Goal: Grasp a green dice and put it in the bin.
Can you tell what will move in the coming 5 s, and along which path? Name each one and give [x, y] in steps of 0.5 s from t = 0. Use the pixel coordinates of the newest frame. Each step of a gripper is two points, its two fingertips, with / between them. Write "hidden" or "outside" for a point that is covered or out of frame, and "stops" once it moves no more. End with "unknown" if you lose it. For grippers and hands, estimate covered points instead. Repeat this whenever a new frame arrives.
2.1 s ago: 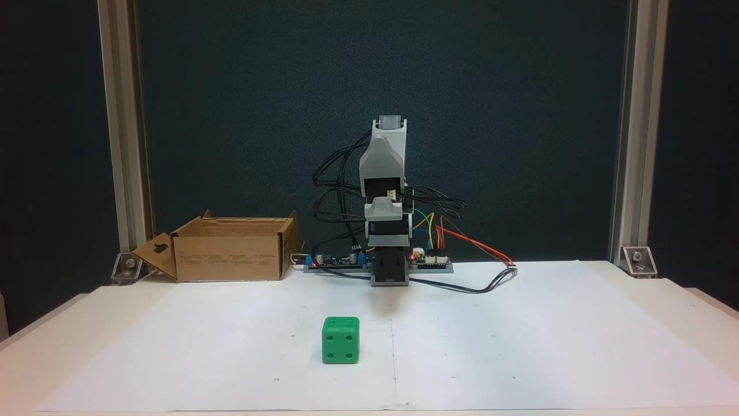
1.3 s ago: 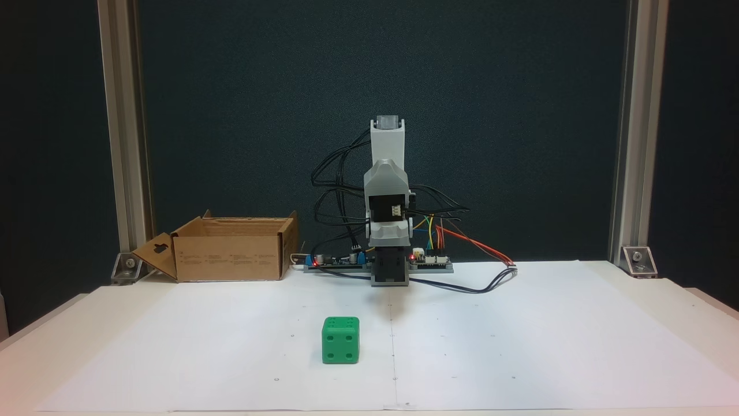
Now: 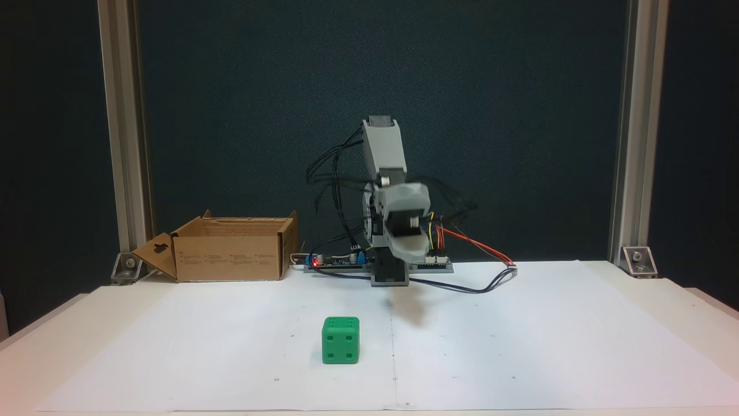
grey robot gripper: [412, 190]/[413, 259] [387, 214]/[390, 267] [375, 218]/[383, 239] [350, 198]/[366, 208] [322, 213]/[342, 218] [328, 235]/[339, 232] [325, 263]/[337, 251] [322, 274]/[336, 260] [322, 288]/[338, 270] [327, 302]/[341, 282] [328, 307]/[342, 287]

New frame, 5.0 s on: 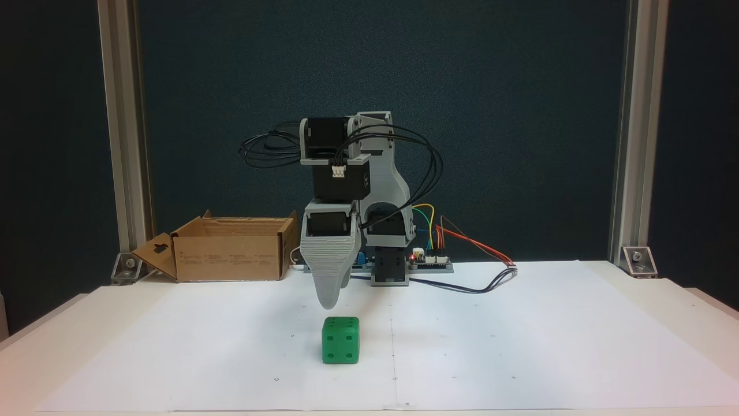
green dice: [341, 340] [341, 340] [341, 340] [341, 340] [341, 340] [341, 340] [341, 340] [341, 340] [340, 340] [342, 321] [348, 272]
grey robot gripper: [328, 307]/[342, 287] [327, 320]/[341, 298] [329, 337]/[342, 312] [328, 352]/[342, 325] [328, 358]/[342, 330] [327, 365]/[342, 335] [327, 368]/[342, 338] [328, 370]/[342, 341] [329, 368]/[342, 342] [333, 346]/[344, 325] [338, 294]/[351, 278]

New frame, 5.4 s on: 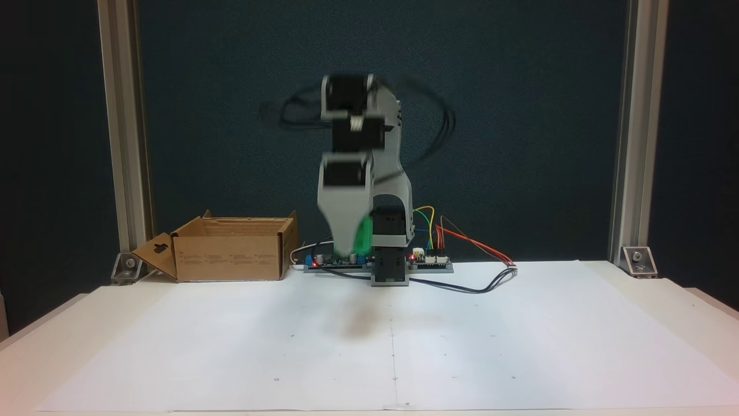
green dice: [353, 233] [313, 191] [237, 180] hidden hidden hidden hidden hidden hidden hidden hidden
grey robot gripper: [343, 253]/[356, 242] [294, 204]/[321, 197] [217, 186]/[251, 190] [192, 185]/[232, 195] [183, 187]/[228, 200] [173, 188]/[224, 205] [257, 175]/[288, 208] [341, 162]/[352, 211] [390, 169]/[389, 231] [387, 206]/[387, 278] [387, 194]/[388, 262]

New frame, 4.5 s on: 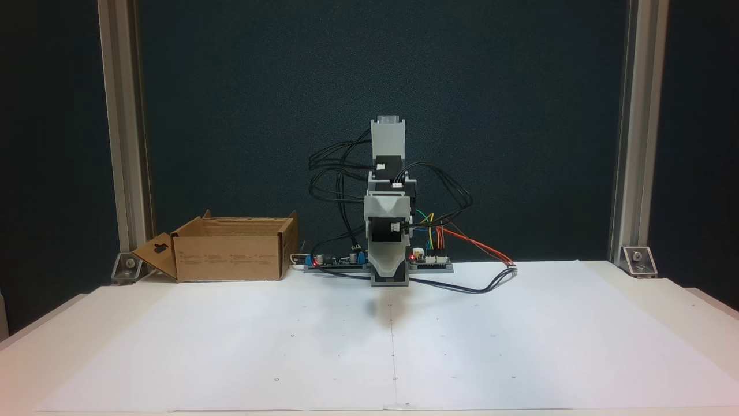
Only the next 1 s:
grey robot gripper: [387, 206]/[387, 278] [387, 194]/[388, 262] [381, 165]/[385, 233]

